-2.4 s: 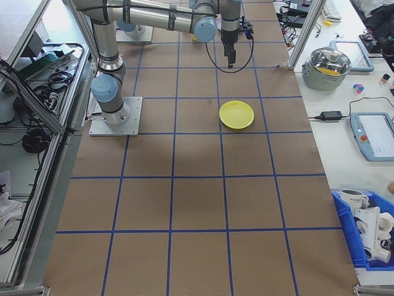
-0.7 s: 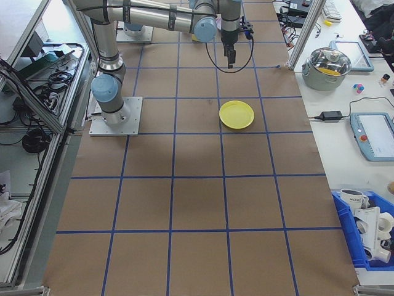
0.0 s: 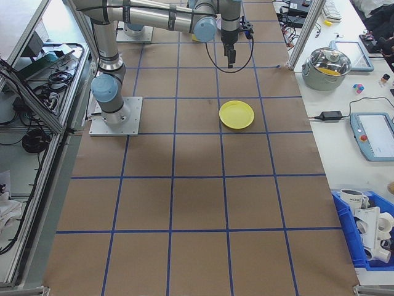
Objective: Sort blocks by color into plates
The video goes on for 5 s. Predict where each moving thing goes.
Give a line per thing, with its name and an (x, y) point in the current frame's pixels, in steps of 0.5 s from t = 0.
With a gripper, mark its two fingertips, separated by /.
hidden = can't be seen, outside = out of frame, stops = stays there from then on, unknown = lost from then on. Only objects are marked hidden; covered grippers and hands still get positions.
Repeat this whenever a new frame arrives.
robot's left gripper: (190, 4)/(188, 12) (189, 6)/(186, 14) (188, 13)/(185, 20) (190, 15)/(187, 22) (188, 18)/(185, 24) (185, 24)/(185, 25) (185, 24)/(185, 24) (195, 14)/(195, 14) (209, 9)/(209, 9) (222, 13)/(222, 13) (225, 15)/(226, 19)

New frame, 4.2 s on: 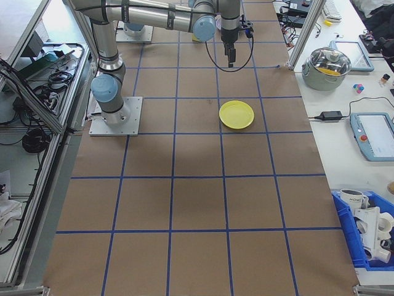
yellow block: (197, 35) (197, 35) (197, 35) (197, 35) (197, 35) (197, 35) (197, 35) (197, 35) (197, 35) (198, 41) (198, 46)
robot's left gripper: (216, 10)/(216, 10) (225, 15)/(225, 15) (226, 13)/(227, 20) (227, 12)/(228, 19) (226, 4)/(226, 12) (210, 15)/(206, 20) (202, 24)/(197, 29) (201, 28)/(197, 34) (198, 35)/(198, 35) (197, 35)/(197, 35) (198, 37)/(198, 37)

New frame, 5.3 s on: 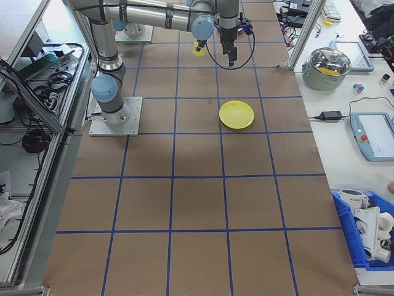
yellow block: (199, 49) (199, 67) (198, 68) (198, 70) stops
robot's left gripper: (198, 50)/(198, 50) (198, 68)/(198, 68) (200, 69)/(200, 69) (197, 68)/(197, 73) (199, 65)/(198, 72) (202, 58)/(203, 65) (211, 31)/(212, 37) outside/(218, 4) outside outside outside
robot's right gripper: (226, 54)/(232, 65) (226, 55)/(232, 66) (226, 55)/(232, 66) (226, 55)/(232, 66) (227, 56)/(232, 67) (227, 56)/(232, 67) (228, 55)/(232, 67) (218, 58)/(219, 70) (208, 56)/(209, 67) (207, 62)/(208, 73) (206, 61)/(206, 73)

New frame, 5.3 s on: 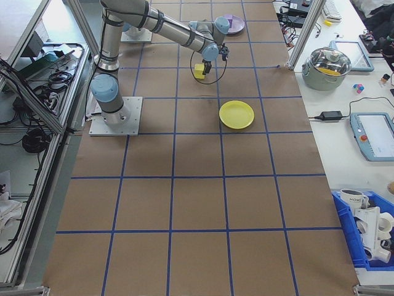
yellow block: (199, 72) (202, 70) (204, 68) (215, 77) (229, 88) (239, 98) (241, 103) (242, 109) stops
robot's right gripper: (205, 64)/(205, 74) (202, 72)/(202, 72) (204, 70)/(204, 70) (223, 67)/(223, 67) (238, 82)/(238, 82) (242, 97)/(242, 97) (240, 96)/(243, 109) (242, 96)/(245, 108) (241, 83)/(243, 95) (232, 57)/(233, 70) (224, 43)/(225, 55)

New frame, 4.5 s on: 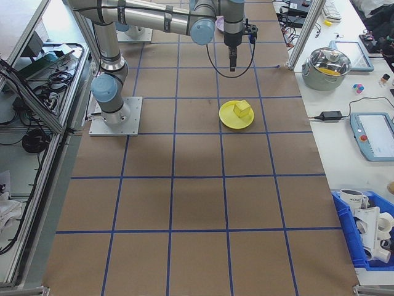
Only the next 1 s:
robot's right gripper: (233, 58)/(233, 71) (225, 43)/(225, 55) (222, 44)/(222, 56)

